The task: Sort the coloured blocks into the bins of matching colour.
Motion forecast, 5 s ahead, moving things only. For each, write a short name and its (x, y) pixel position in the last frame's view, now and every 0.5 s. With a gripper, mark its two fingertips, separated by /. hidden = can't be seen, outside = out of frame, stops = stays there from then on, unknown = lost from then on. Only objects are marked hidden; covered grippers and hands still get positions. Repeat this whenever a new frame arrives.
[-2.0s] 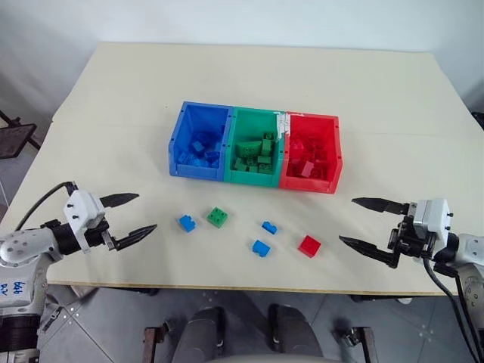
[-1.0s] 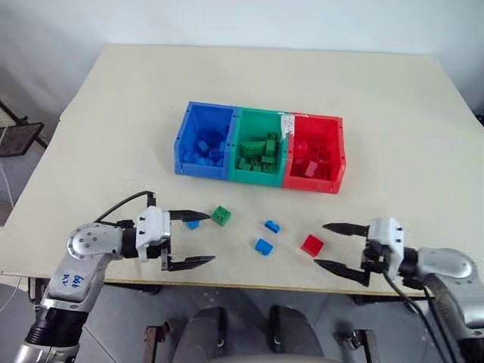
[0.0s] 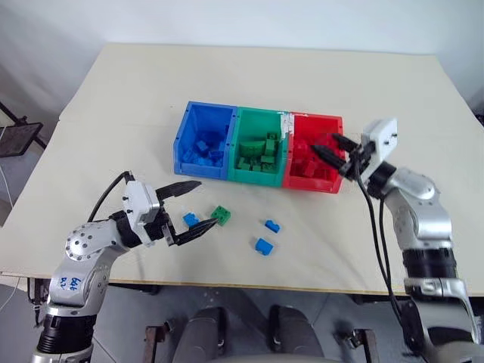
red block: (325, 141) (313, 144) (312, 144) (311, 143) (309, 143) (305, 142) (301, 141) (304, 140) (310, 141) stops
narrow blue block: (272, 225) (273, 228) (272, 227) (271, 227) (261, 212) (238, 176) (206, 131) (202, 150) (209, 148) stops
studded blue block: (191, 220) (190, 222) (189, 222) (189, 222) (187, 223) (184, 224) (181, 225) (182, 226) (187, 223) stops
left gripper: (202, 182)/(219, 219) (196, 183)/(215, 216) (188, 191)/(206, 224) (180, 199)/(196, 232) (169, 201)/(187, 231) (151, 189)/(176, 214) (136, 179)/(167, 199) (141, 182)/(172, 203) (182, 191)/(201, 222) (211, 202)/(219, 239) (195, 211)/(204, 248)
right gripper: (331, 134)/(311, 146) (323, 130)/(302, 149) (315, 159)/(298, 183) (306, 188)/(294, 218) (276, 191)/(268, 217) (247, 164)/(239, 180) (209, 126)/(203, 136) (213, 118)/(197, 139) (294, 163)/(277, 196) (338, 218)/(328, 255) (288, 215)/(285, 253)

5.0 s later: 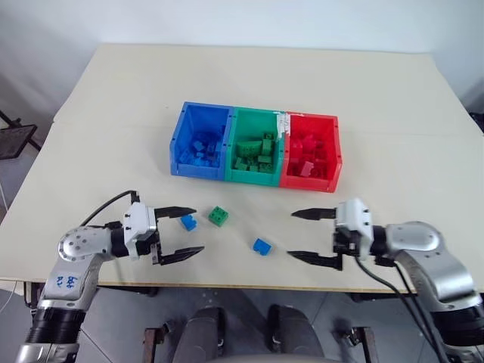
square blue block: (262, 247) (263, 245) (217, 172) (201, 153) (199, 153) (201, 154) (202, 154) (208, 153) (211, 152) hidden hidden
green block: (218, 216) (219, 218) (212, 219) (213, 219) (212, 218) (214, 217) (215, 217) (219, 215) (238, 191) (261, 149) (244, 157)
left gripper: (197, 210)/(205, 247) (175, 226)/(188, 262) (146, 192)/(174, 216) (147, 194)/(177, 216) (110, 210)/(137, 234) (98, 220)/(123, 246) (195, 201)/(213, 227) (212, 208)/(226, 223) (232, 185)/(242, 200) (254, 141)/(266, 162) (194, 163)/(214, 192)
right gripper: (290, 214)/(287, 253) (261, 231)/(259, 252) (222, 166)/(213, 182) (202, 117)/(185, 144) (268, 164)/(258, 199) (318, 204)/(313, 245) (330, 207)/(322, 247) (328, 203)/(317, 244) (330, 206)/(317, 246) (343, 202)/(325, 238) (330, 194)/(314, 233)

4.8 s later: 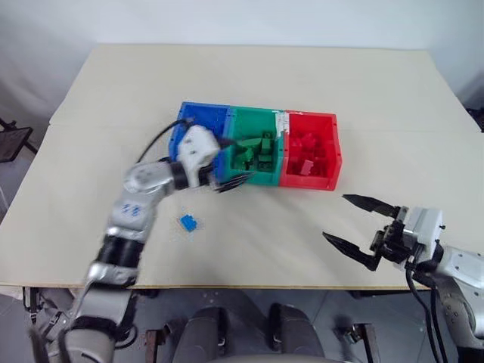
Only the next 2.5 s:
studded blue block: (188, 222) (186, 225) (191, 223) (191, 222) (196, 189) (203, 149)
left gripper: (236, 141)/(254, 173) (109, 205)/(135, 229) (132, 222)/(152, 252) (180, 214)/(194, 232) (197, 176)/(212, 192) (206, 129)/(224, 147)
right gripper: (342, 196)/(322, 232) (308, 191)/(299, 234) (302, 200)/(300, 244) (316, 217)/(312, 261) (332, 202)/(318, 240) (348, 179)/(323, 209)

